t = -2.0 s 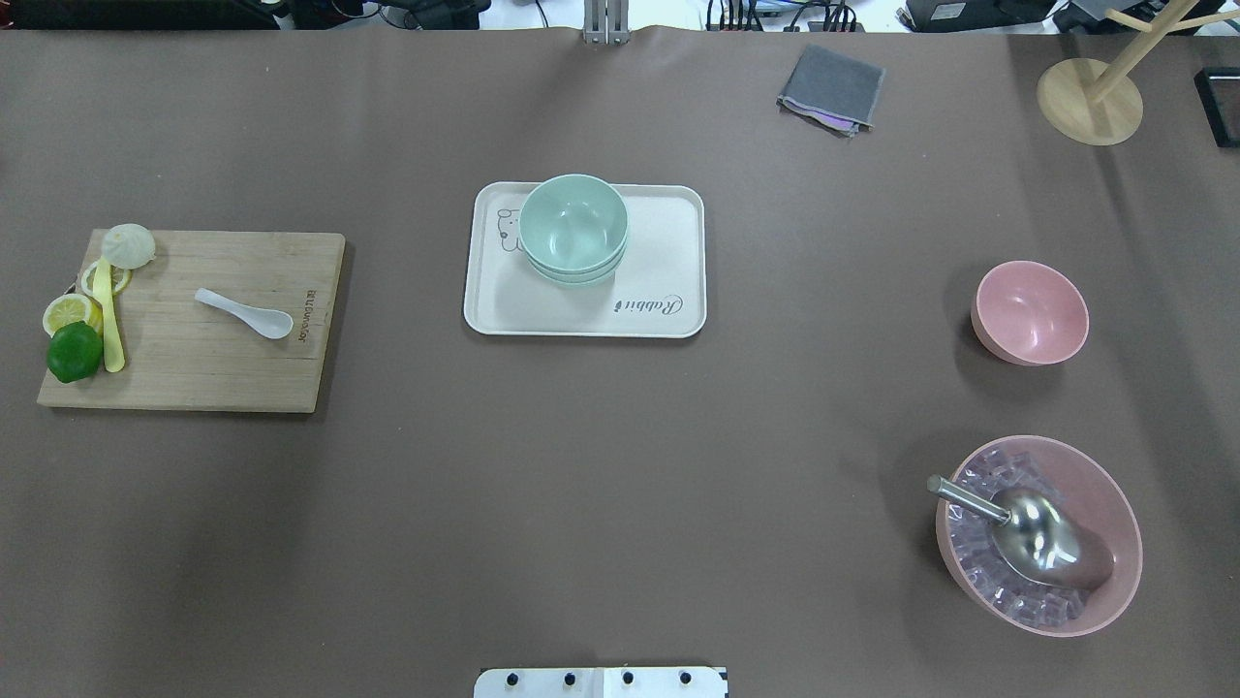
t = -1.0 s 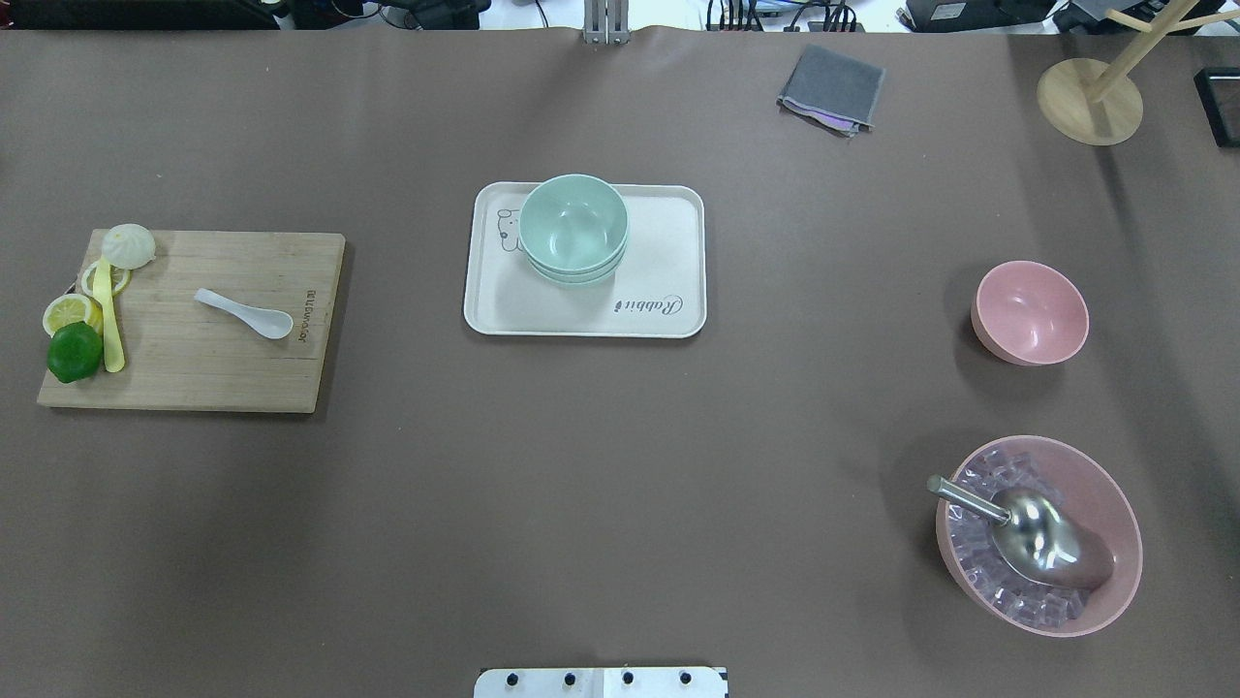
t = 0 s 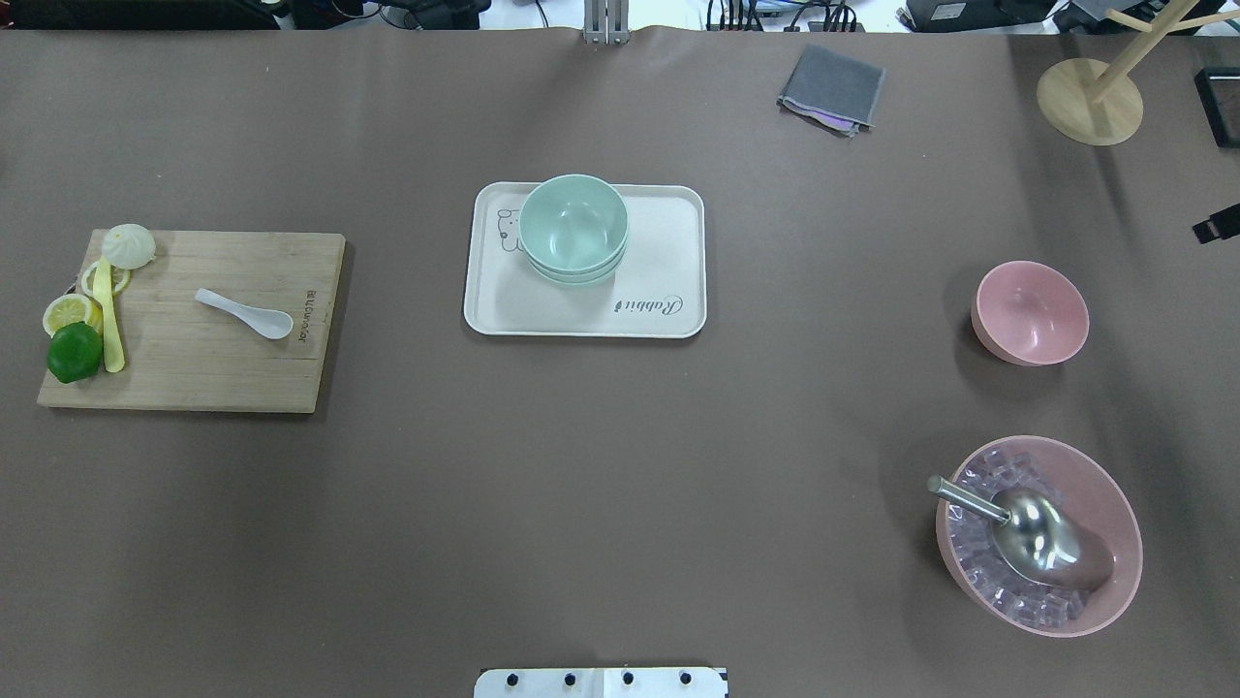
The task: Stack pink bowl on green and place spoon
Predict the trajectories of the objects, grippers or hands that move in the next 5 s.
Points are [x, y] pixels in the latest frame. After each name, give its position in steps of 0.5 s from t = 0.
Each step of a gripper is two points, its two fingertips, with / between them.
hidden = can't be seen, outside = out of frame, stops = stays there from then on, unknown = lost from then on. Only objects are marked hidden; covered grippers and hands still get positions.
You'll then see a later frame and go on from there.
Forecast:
small pink bowl: [1029, 312] [1029, 312] [1025, 306] [1009, 293] [941, 253] [873, 214] [773, 183] [647, 188] [570, 195] [570, 203] [570, 211]
robot's right gripper: [1201, 234]/outside [1080, 269]/[1143, 258] [1041, 286]/[1088, 283] [1064, 292]/[1069, 292] [1060, 280]/[1063, 280] [988, 214]/[991, 214] [818, 180]/[822, 180] [679, 183]/[683, 184] [620, 203]/[623, 204] [621, 216]/[625, 217] [622, 222]/[626, 223]

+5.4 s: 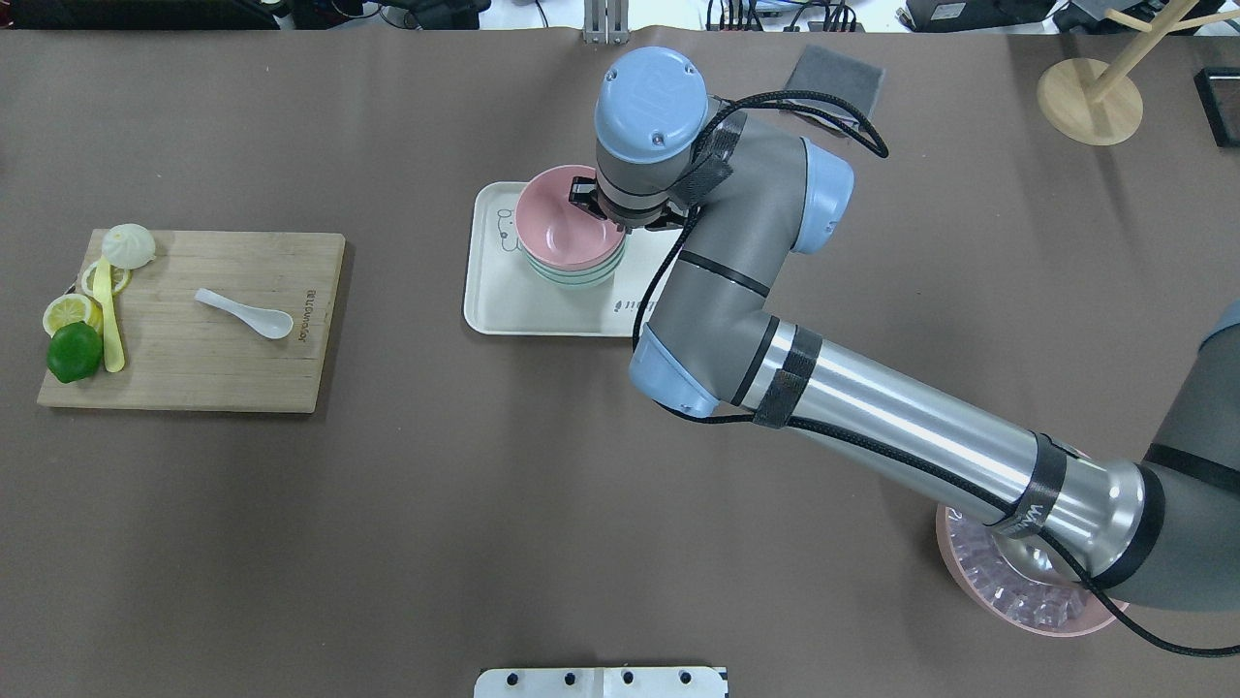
white ceramic spoon: [248, 314] [248, 314] [248, 314] [248, 314] [248, 314] [248, 314] [248, 314] [248, 314] [251, 312] [268, 304] [295, 292]
robot's left gripper: outside outside outside outside outside/[71, 194] [89, 281]/[158, 242] [178, 317]/[237, 273] [210, 305]/[259, 264] [204, 314]/[242, 283] [227, 296]/[231, 293] [241, 283]/[246, 279]
robot's right gripper: [622, 224]/[626, 224] [613, 220]/[633, 225] [601, 203]/[670, 219] [705, 174]/[777, 184] [890, 124]/[964, 124] [1144, 149]/[1218, 135] outside outside stops

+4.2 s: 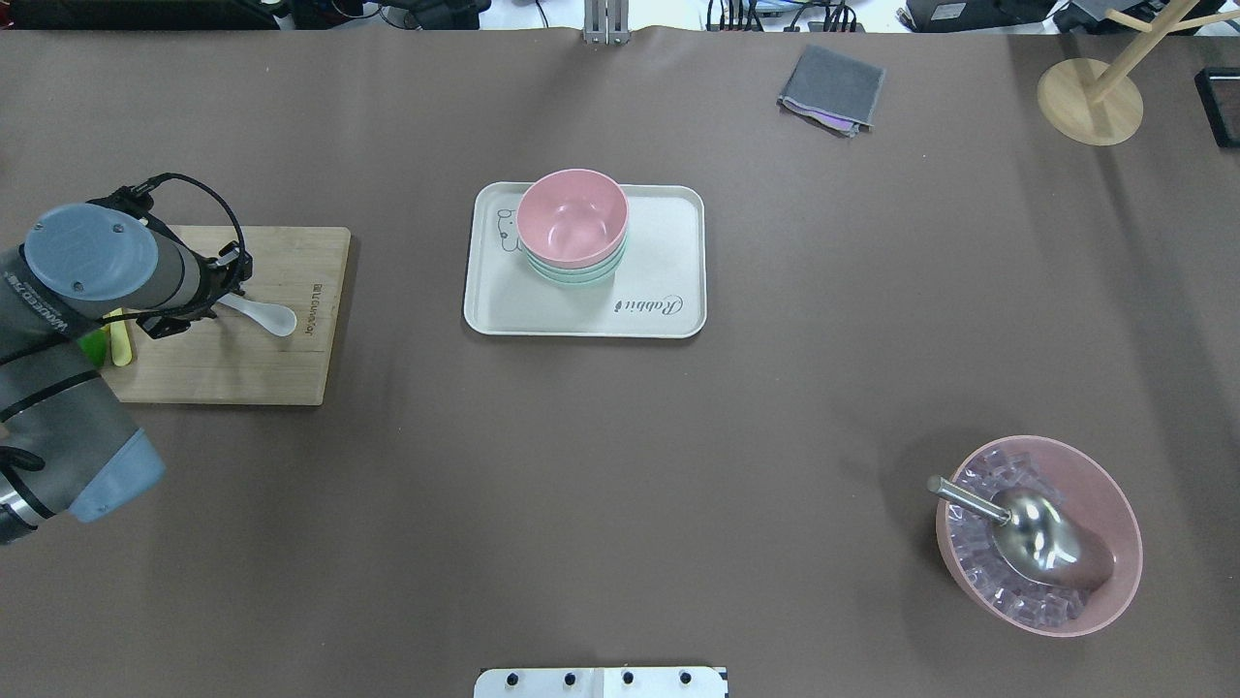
white ceramic spoon: [254, 310] [280, 298] [309, 285] [417, 226] [521, 173] [552, 209] [561, 224] [560, 224] [553, 218] stops
robot's left gripper: [207, 312]/[241, 284] [229, 293]/[233, 289] [278, 260]/[282, 257] [389, 200]/[393, 197] [480, 147]/[484, 143] [511, 177]/[515, 174] [521, 193]/[526, 190] [522, 194]/[528, 190] [504, 202]/[552, 174] [417, 202]/[491, 182] [206, 159]/[295, 173]

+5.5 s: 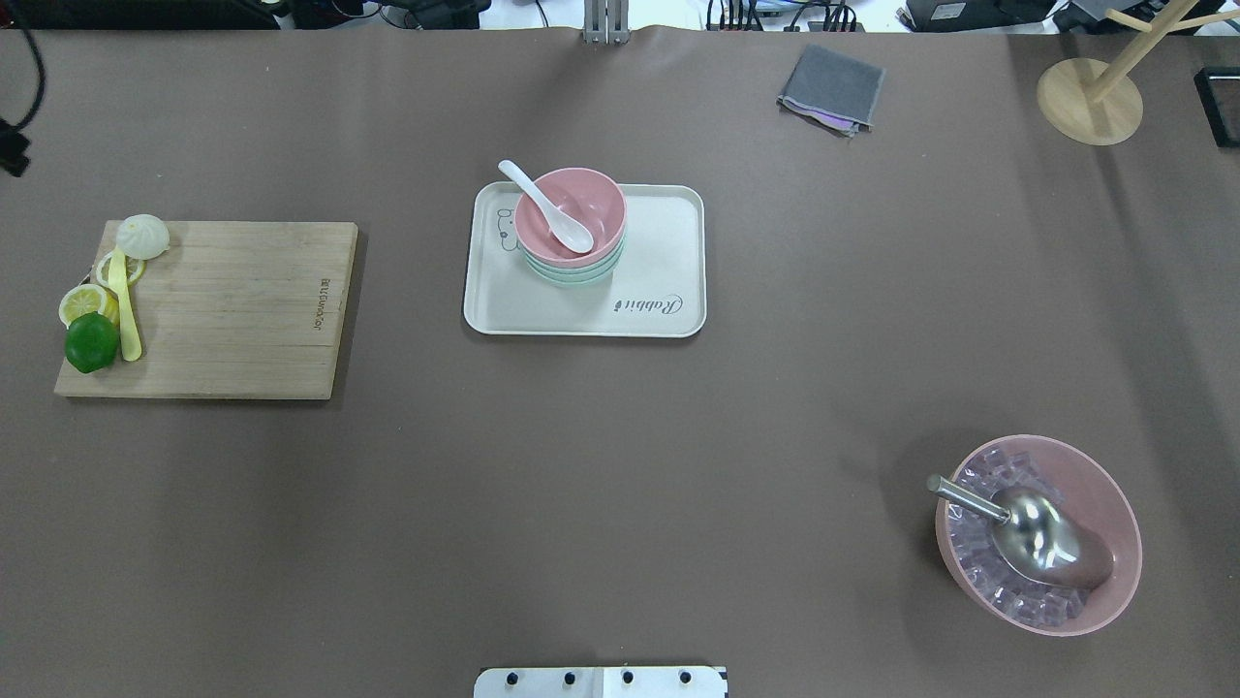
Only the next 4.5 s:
robot's left gripper: outside/[18, 169] outside outside outside outside stops

